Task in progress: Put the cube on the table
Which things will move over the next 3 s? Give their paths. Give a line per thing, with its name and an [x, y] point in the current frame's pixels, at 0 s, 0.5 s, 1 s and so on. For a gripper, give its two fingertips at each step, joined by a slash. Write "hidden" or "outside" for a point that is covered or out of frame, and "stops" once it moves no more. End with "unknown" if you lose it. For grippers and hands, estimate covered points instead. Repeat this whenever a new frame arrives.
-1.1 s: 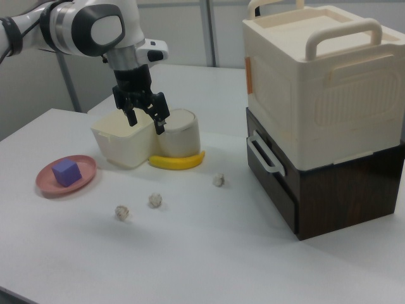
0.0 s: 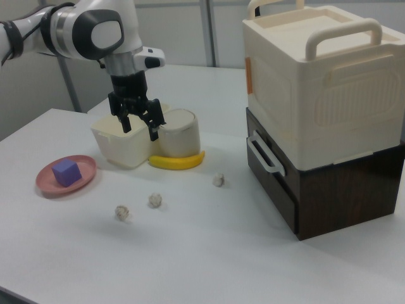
purple cube: [66, 172] [66, 172] [66, 172] [66, 172] [74, 173] [104, 178] [134, 182]
crumpled paper ball: [155, 200] [155, 200] [155, 200] [155, 200] [155, 201] [157, 205] [159, 208]
robot gripper: [127, 131]/[154, 140] [96, 141]/[119, 149] [65, 150]/[85, 159] [60, 160]/[78, 167] [64, 165]/[80, 172] [93, 158]/[112, 164] [121, 151]/[143, 157]

